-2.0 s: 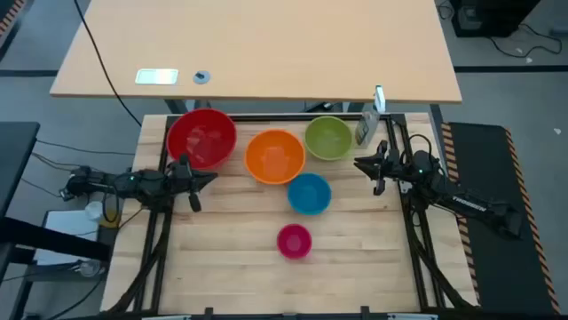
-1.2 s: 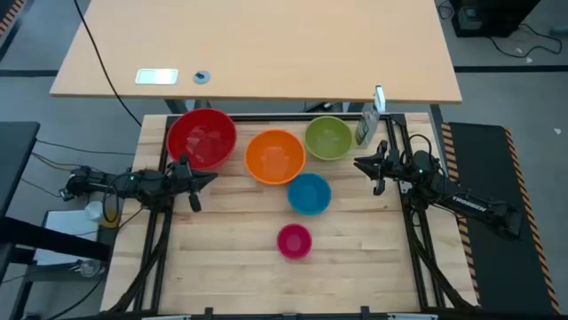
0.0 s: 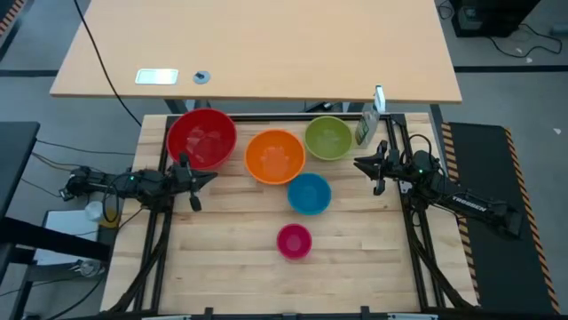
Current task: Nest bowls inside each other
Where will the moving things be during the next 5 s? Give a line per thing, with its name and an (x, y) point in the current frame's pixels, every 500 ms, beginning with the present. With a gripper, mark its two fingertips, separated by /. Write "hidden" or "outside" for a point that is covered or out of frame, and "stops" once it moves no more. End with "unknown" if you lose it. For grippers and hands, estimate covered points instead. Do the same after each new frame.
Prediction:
orange bowl: (275, 156) (275, 156) (275, 156) (275, 156) (275, 156) (275, 156) (275, 156) (275, 156) (276, 164) (257, 150) (227, 129)
blue bowl: (309, 194) (309, 194) (309, 194) (309, 194) (309, 194) (309, 194) (309, 194) (309, 194) (326, 204) stops
robot's left gripper: (217, 174)/(217, 175) (216, 172)/(217, 173) (206, 158)/(205, 159) (196, 144)/(196, 145) (211, 137)/(211, 137) (212, 136)/(216, 138) (210, 134)/(216, 136) (210, 134)/(217, 136) (212, 135)/(218, 138) (204, 123)/(210, 126) (187, 116)/(193, 119)
robot's right gripper: (354, 162)/(354, 159) (358, 157)/(358, 154) (385, 132)/(384, 130) (390, 109)/(388, 109) (319, 109)/(319, 108) (304, 134)/(308, 131) (301, 164)/(312, 161) (295, 166)/(303, 164) (300, 161)/(300, 161) (277, 137)/(278, 137) (247, 114)/(247, 114)

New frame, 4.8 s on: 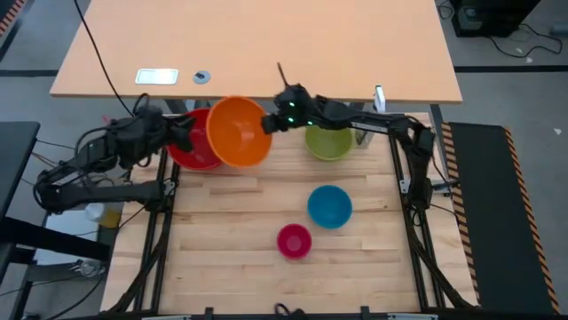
orange bowl: (239, 132) (209, 125) (209, 148) stops
green bowl: (328, 138) (328, 138) (328, 138) (328, 138) (328, 138) (326, 138) (298, 132) (243, 125) (213, 136) (211, 149) (212, 148)
robot's left gripper: (190, 115)/(196, 118) (196, 124)/(200, 127) (198, 134)/(202, 137) (202, 134)/(208, 137) (217, 132)/(223, 136) (217, 133)/(223, 136) (206, 125)/(212, 128) (177, 114)/(182, 117) (184, 121)/(188, 124) (186, 125)/(190, 129) (199, 128)/(205, 131)
robot's right gripper: (262, 124)/(262, 123) (231, 115)/(232, 115) (225, 119)/(233, 115) (281, 133)/(288, 123) (314, 155)/(319, 146) (326, 166)/(329, 159) (298, 157)/(298, 156) (238, 158)/(238, 157) (214, 163)/(215, 159) (232, 156)/(234, 144) (291, 183)/(291, 174)

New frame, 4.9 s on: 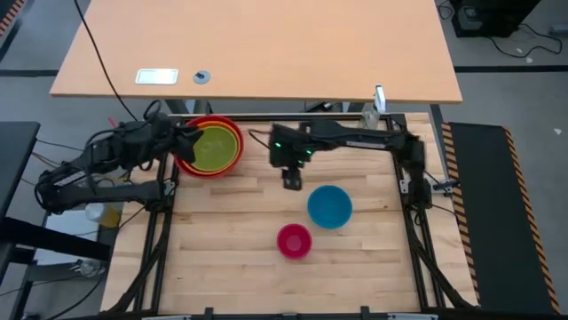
blue bowl: (329, 206) (329, 206) (325, 204) (293, 188) (238, 168) (225, 157) (215, 148) (214, 148) (214, 148) (211, 149) (209, 148)
robot's left gripper: (197, 128)/(203, 131) (204, 127)/(209, 130) (203, 126)/(209, 130) (203, 120)/(208, 125) (207, 129)/(210, 137) (210, 140)/(211, 147) (210, 145)/(212, 152) (210, 143)/(216, 150) (215, 153)/(221, 158) (222, 154)/(228, 158) (214, 147)/(220, 152)
robot's right gripper: (282, 179)/(282, 170) (323, 196)/(324, 186) (333, 195)/(334, 189) (302, 174)/(302, 174) (238, 150)/(239, 149) (223, 142)/(224, 141) (232, 137)/(237, 129) (282, 184)/(284, 175) (300, 176)/(302, 165) (311, 199)/(315, 189) (307, 219)/(310, 209)

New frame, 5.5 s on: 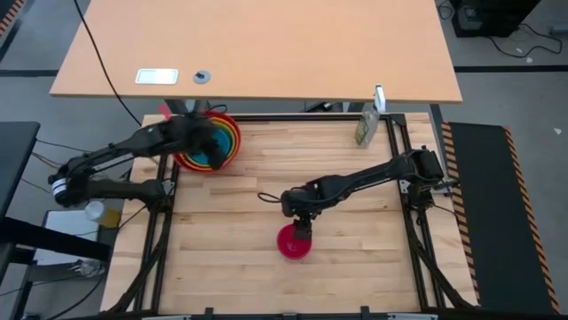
small pink bowl: (294, 241) (269, 210) (244, 179) (219, 148) (208, 141) (213, 145) stops
robot's left gripper: (216, 142)/(222, 147) (210, 142)/(215, 148) (196, 131)/(200, 137) (196, 121)/(199, 127) (197, 124)/(200, 129) (199, 129)/(201, 134) (198, 149)/(203, 154) (192, 135)/(196, 141) (210, 143)/(211, 146) (199, 145)/(199, 145) (210, 153)/(210, 153)
robot's right gripper: (296, 228)/(298, 218) (297, 227)/(298, 223) (273, 187)/(273, 186) (228, 139)/(228, 138) (216, 129)/(216, 128) (220, 128)/(224, 123) (245, 125)/(249, 118) (270, 133)/(273, 128) (315, 139)/(316, 135) (345, 138)/(346, 137) (352, 145)/(352, 144)

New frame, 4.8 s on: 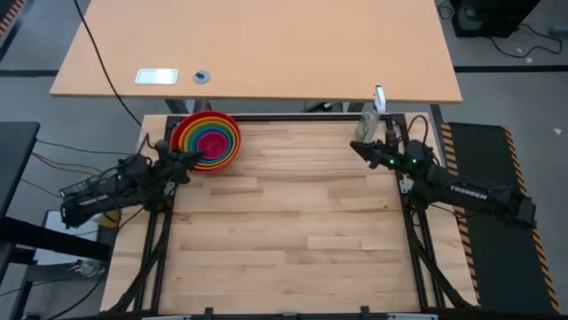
robot's left gripper: (205, 151)/(205, 151) (217, 159)/(217, 159) (218, 161)/(218, 161) (221, 169)/(221, 170) (220, 192)/(220, 193) stops
robot's right gripper: (350, 142)/(351, 141) (351, 148)/(352, 148) (352, 148)/(352, 147) (351, 148)/(353, 145) (354, 184)/(352, 180) (349, 176)/(349, 172) (344, 171)/(345, 167) (343, 176)/(344, 172) (352, 171)/(353, 167) stops

